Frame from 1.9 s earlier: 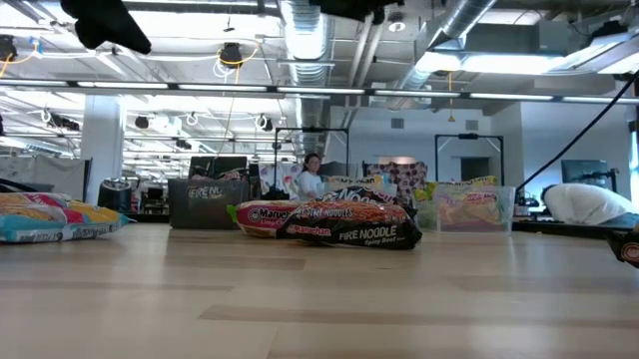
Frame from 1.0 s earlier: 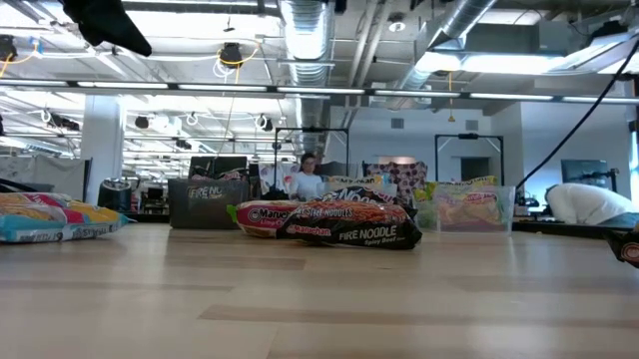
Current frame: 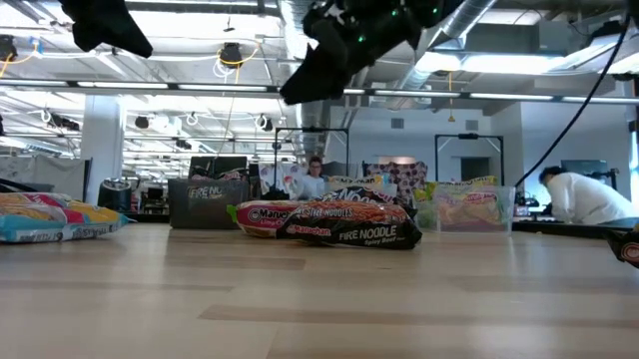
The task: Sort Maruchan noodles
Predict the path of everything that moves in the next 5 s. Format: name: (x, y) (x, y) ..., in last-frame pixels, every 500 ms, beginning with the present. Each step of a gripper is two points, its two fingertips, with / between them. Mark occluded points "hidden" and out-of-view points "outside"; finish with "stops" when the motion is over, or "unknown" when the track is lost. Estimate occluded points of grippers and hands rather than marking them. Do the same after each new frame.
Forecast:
pink Maruchan noodle packet: (279, 218) (279, 218) (278, 218) (276, 217) (275, 216) (276, 196) (282, 175) (308, 146) (344, 113) (390, 62) (437, 86)
robot's right gripper: (279, 90)/(283, 99) (269, 138)/(274, 144) (272, 180)/(277, 182) (277, 213)/(284, 214) (281, 214)/(281, 214) (271, 188)/(271, 188) (273, 157)/(273, 157) (298, 132)/(298, 132) (331, 100)/(331, 100) (382, 45)/(383, 45) (438, 68)/(438, 68)

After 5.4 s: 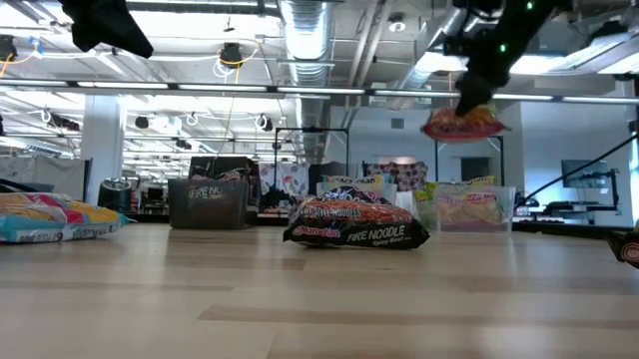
pink Maruchan noodle packet: (463, 124) (469, 166) (466, 188) (466, 190) (467, 190) (471, 190) (473, 191) (471, 188) (471, 189) stops
robot's right gripper: (455, 113)/(455, 113) (456, 153)/(456, 152) (449, 175)/(449, 175) (454, 178)/(454, 177) (459, 181)/(458, 181) (466, 181)/(465, 180) (467, 184)/(465, 179) (460, 171)/(461, 166) (467, 181)/(469, 180) (467, 184)/(470, 183) (471, 184)/(473, 184)

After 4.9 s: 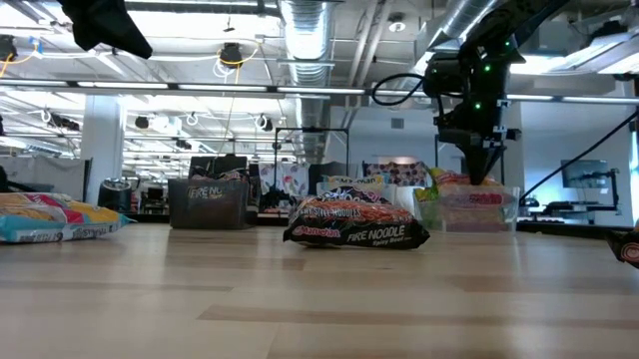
pink Maruchan noodle packet: (473, 191) (474, 197) (469, 205) stops
robot's left gripper: (152, 54)/(152, 52) (150, 57)/(150, 55) (150, 57)/(150, 55) (147, 60)/(147, 57) (147, 60)/(147, 57) (154, 55)/(158, 51) (212, 17)/(213, 10) (253, 49)/(256, 40) (293, 78)/(296, 68) (320, 122)/(324, 113) (333, 161)/(336, 151)
robot's right gripper: (470, 184)/(473, 184) (479, 196)/(480, 196) (473, 222)/(474, 222) (469, 199)/(470, 198) (461, 166)/(462, 166) (451, 154)/(456, 155) (426, 138)/(431, 142) (386, 57)/(389, 66) (379, 22)/(381, 34) (379, 23)/(381, 34) (376, 28)/(378, 39)

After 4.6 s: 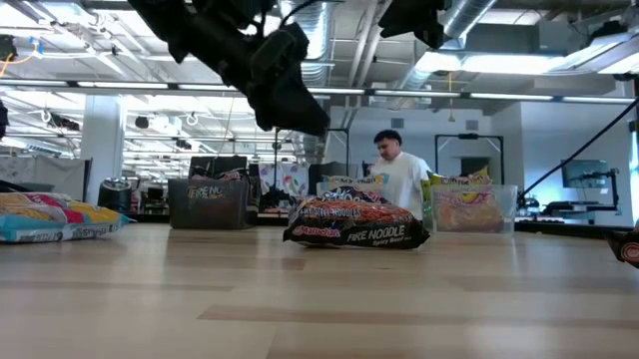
black Fire Noodle packet: (355, 220) (355, 220) (354, 222) (349, 210) (347, 206) (334, 208) (302, 212) (291, 213) (281, 214) stops
robot's left gripper: (323, 130)/(327, 121) (335, 165)/(339, 155) (330, 209)/(335, 203) (327, 219)/(329, 217) (327, 219)/(327, 219) (320, 203)/(320, 203) (299, 174)/(299, 174) (283, 161)/(283, 161) (294, 153)/(294, 150) (298, 149)/(300, 142) (294, 187)/(296, 183)
robot's right gripper: (379, 23)/(381, 34) (375, 31)/(378, 42) (375, 29)/(377, 41) (374, 29)/(376, 40) (374, 29)/(376, 40) (374, 28)/(376, 39) (365, 19)/(367, 30) stops

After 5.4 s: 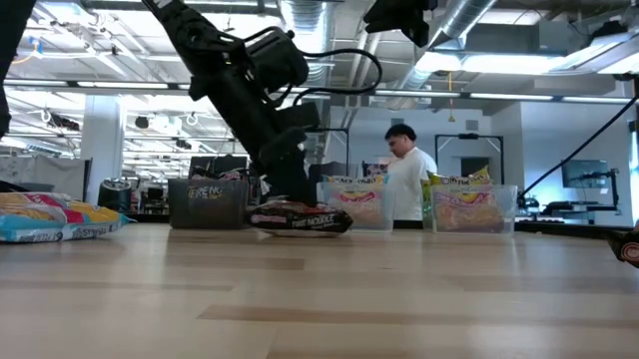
black Fire Noodle packet: (298, 218) (307, 216) (262, 212) (248, 165) (230, 134) (220, 149) (221, 171) (216, 186) (212, 196) stops
robot's left gripper: (290, 226)/(293, 228) (294, 235)/(294, 235) (277, 201)/(277, 201) (265, 145)/(265, 145) (242, 115)/(242, 115) (232, 132)/(232, 132) (229, 156)/(229, 156) (221, 173)/(221, 173) (223, 174)/(223, 176) (233, 142)/(234, 142) (222, 122)/(223, 118)
robot's right gripper: (364, 18)/(366, 29) (364, 18)/(366, 29) (363, 18)/(365, 29) (363, 17)/(365, 28) (363, 17)/(365, 28) (363, 17)/(365, 28) (363, 17)/(365, 27) (363, 16)/(364, 27) (363, 16)/(364, 27) (370, 18)/(371, 30) (429, 10)/(428, 27)

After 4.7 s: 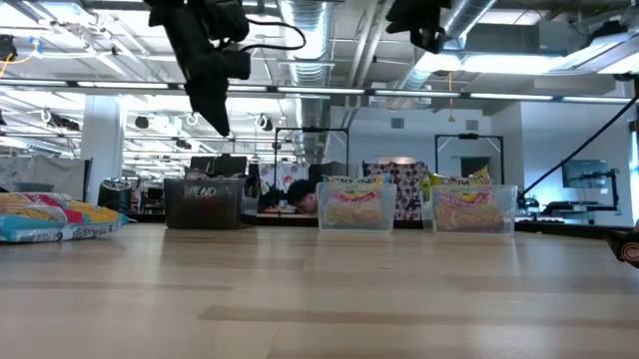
black Fire Noodle packet: (628, 246) (628, 246) (628, 246) (628, 246) (628, 246) (628, 246) (628, 246) (628, 246) (625, 245) (611, 239) (609, 239)
robot's left gripper: (227, 135)/(227, 132) (222, 121)/(223, 117) stops
robot's right gripper: (387, 15)/(387, 29) outside/(469, 15) outside outside outside outside outside outside outside outside outside

